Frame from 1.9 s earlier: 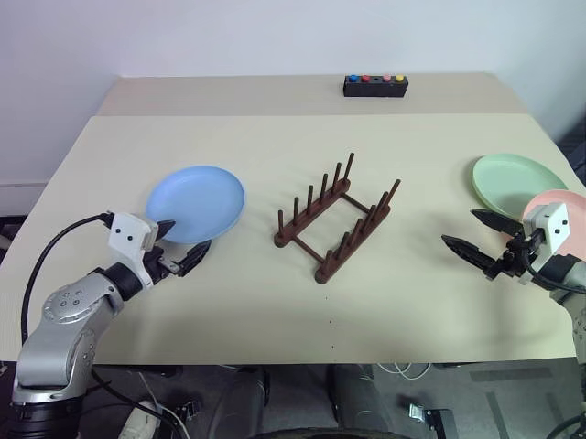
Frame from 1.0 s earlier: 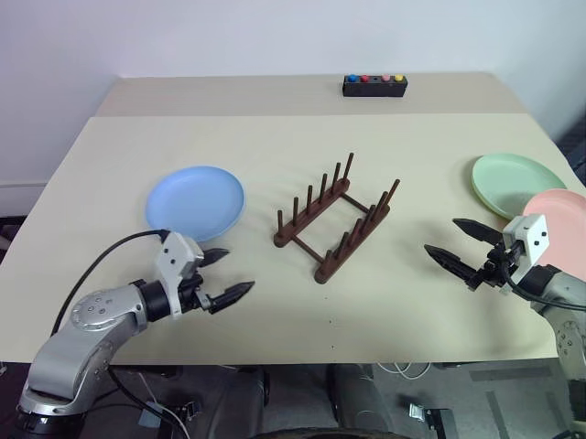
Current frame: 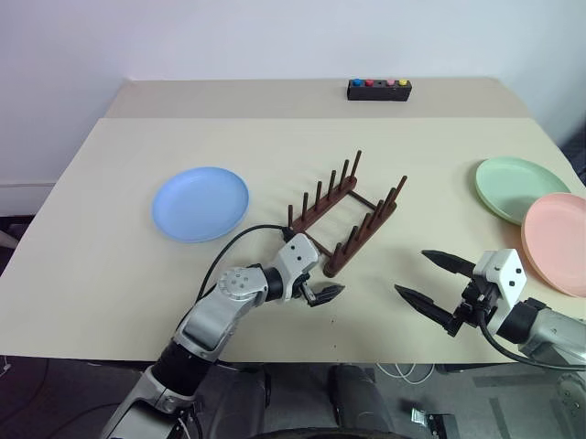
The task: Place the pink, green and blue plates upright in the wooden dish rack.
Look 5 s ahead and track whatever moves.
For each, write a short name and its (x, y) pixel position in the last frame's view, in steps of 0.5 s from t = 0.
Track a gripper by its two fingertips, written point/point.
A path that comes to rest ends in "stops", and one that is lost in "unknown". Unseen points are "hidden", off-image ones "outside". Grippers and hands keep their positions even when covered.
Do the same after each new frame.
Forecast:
brown wooden dish rack: (343, 218) (351, 211) (373, 217) (389, 222) (396, 224) (396, 224) (396, 224) (391, 219) (381, 203) (377, 197) (377, 197)
left gripper: (322, 255)/(345, 286) (322, 253)/(332, 262) (327, 247)/(333, 262) (337, 246)/(343, 262) (339, 248)/(344, 263) (326, 260)/(328, 270) (335, 269)/(337, 276) (346, 260)/(348, 265) (341, 238)/(344, 242) (338, 231)/(341, 234) (318, 257)/(319, 260)
right gripper: (394, 285)/(421, 252) (391, 282)/(418, 247) (392, 282)/(419, 248) (400, 289)/(428, 257) (408, 291)/(434, 264) (427, 292)/(437, 281) (443, 284)/(446, 279) (444, 261)/(446, 257) (431, 238)/(434, 234) (428, 236)/(431, 232) (446, 251)/(472, 235)

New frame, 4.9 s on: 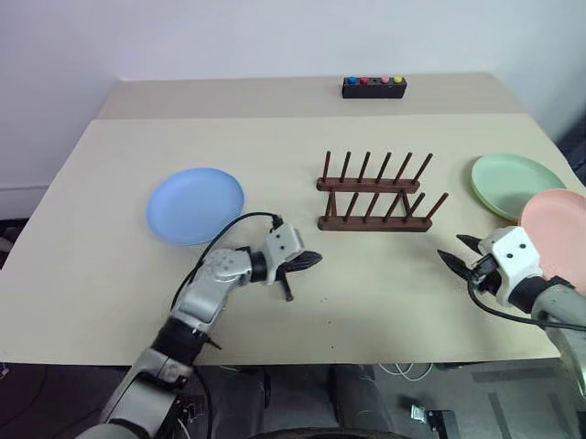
pink plate: (570, 241) (570, 241) (575, 246) (581, 243) (574, 140) (490, 103) (443, 98) (436, 109) (432, 121) (435, 127) (444, 137)
left gripper: (320, 255)/(322, 258) (306, 264)/(307, 267) (308, 266)/(309, 269) (310, 265)/(311, 268) (320, 263)/(320, 266) (317, 257)/(318, 260) (313, 256)/(314, 259) stops
right gripper: (437, 250)/(456, 235) (484, 256)/(537, 233) (512, 260)/(538, 246) (537, 262)/(540, 256) (522, 191)/(527, 185) (470, 148)/(478, 141) (448, 128)/(456, 121) (446, 128)/(455, 122) (445, 134)/(453, 128) (448, 138)/(456, 134) (449, 145)/(470, 138)

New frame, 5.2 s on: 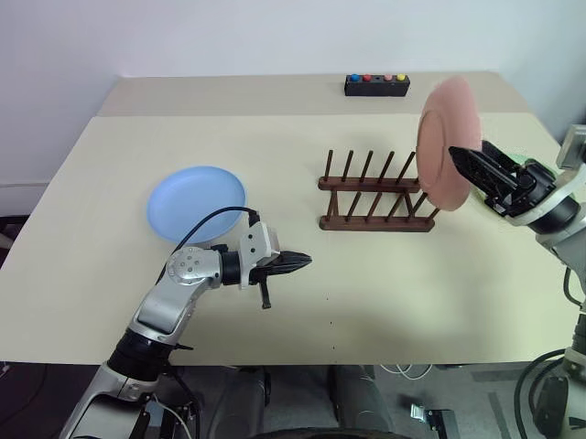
pink plate: (449, 144) (447, 158) (442, 166) stops
green plate: (523, 190) (523, 190) (523, 190) (527, 189) (550, 184) (575, 114) (478, 20) (392, 71) (381, 106) (385, 117) (390, 131)
right gripper: (449, 148)/(478, 139) (480, 142)/(512, 132) (513, 177)/(562, 160) (490, 226)/(523, 206) (516, 209)/(520, 203) (533, 165)/(538, 159) (449, 82)/(471, 75) (386, 134)/(405, 125) (375, 154)/(392, 146) (379, 156)/(395, 148) (380, 164)/(400, 154)

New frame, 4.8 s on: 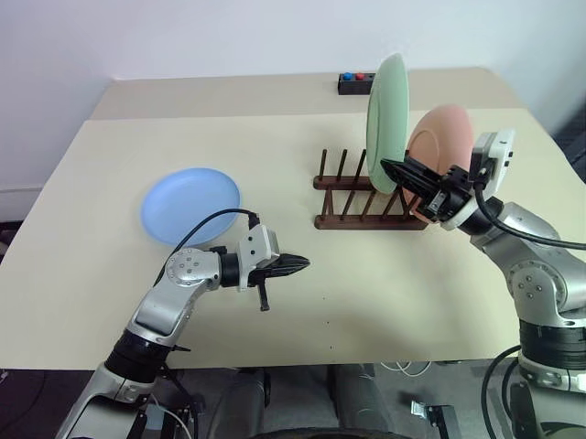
green plate: (388, 124) (392, 141) (390, 163) (393, 165) (389, 164) (389, 164) (389, 165) (392, 166) stops
blue plate: (196, 205) (196, 205) (196, 205) (196, 205) (196, 205) (196, 205) (196, 205) (209, 190) (269, 132) (325, 87) (333, 89)
left gripper: (309, 261)/(310, 263) (309, 260)/(310, 263) (309, 260)/(310, 262) (307, 258)/(308, 261) (283, 234)/(292, 250) (182, 182)/(214, 194) (154, 189)/(174, 191) (164, 186)/(170, 182) (214, 118)/(220, 116) (260, 65)/(266, 64) (267, 65)/(272, 64)
right gripper: (380, 161)/(396, 153) (381, 169)/(405, 156) (375, 178)/(408, 150) (381, 159)/(421, 119) (392, 141)/(438, 91) (344, 203)/(368, 143) (325, 227)/(341, 166) (320, 228)/(334, 167) (318, 201)/(331, 140) (311, 180)/(320, 125) (313, 169)/(311, 162)

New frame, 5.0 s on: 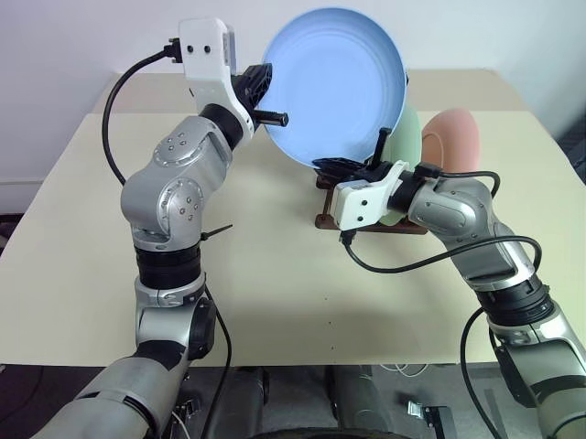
blue plate: (333, 89) (331, 87) (337, 48) (321, 66) (319, 85) (328, 108) (333, 127) (333, 134) (344, 150) (345, 161) (345, 163)
left gripper: (267, 65)/(272, 64) (204, 29)/(255, 15) (179, 139)/(221, 150) (232, 187)/(263, 209) (256, 209)/(281, 238) (258, 211)/(282, 241) (259, 212)/(283, 242) stops
right gripper: (313, 169)/(311, 162) (314, 170)/(312, 163) (309, 131)/(310, 123) (304, 126)/(318, 117) (308, 125)/(326, 117) (317, 127)/(334, 123) (322, 132)/(339, 130) (323, 135)/(341, 134) (314, 141)/(357, 136) (320, 144)/(359, 134) (337, 141)/(376, 120)

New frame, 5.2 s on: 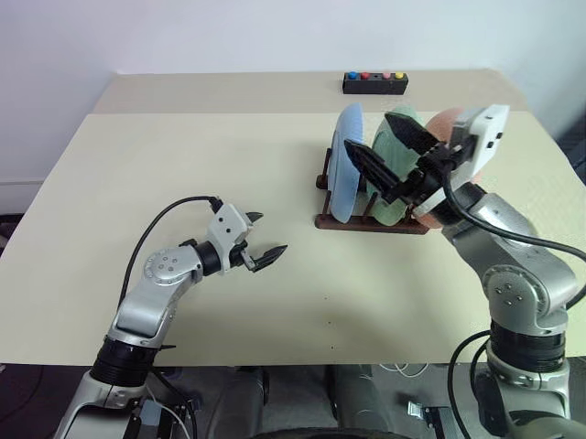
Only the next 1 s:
left gripper: (264, 215)/(287, 245) (259, 214)/(283, 244) (244, 214)/(266, 244)
right gripper: (344, 140)/(385, 113) (460, 202)/(504, 165) (485, 255)/(526, 227)

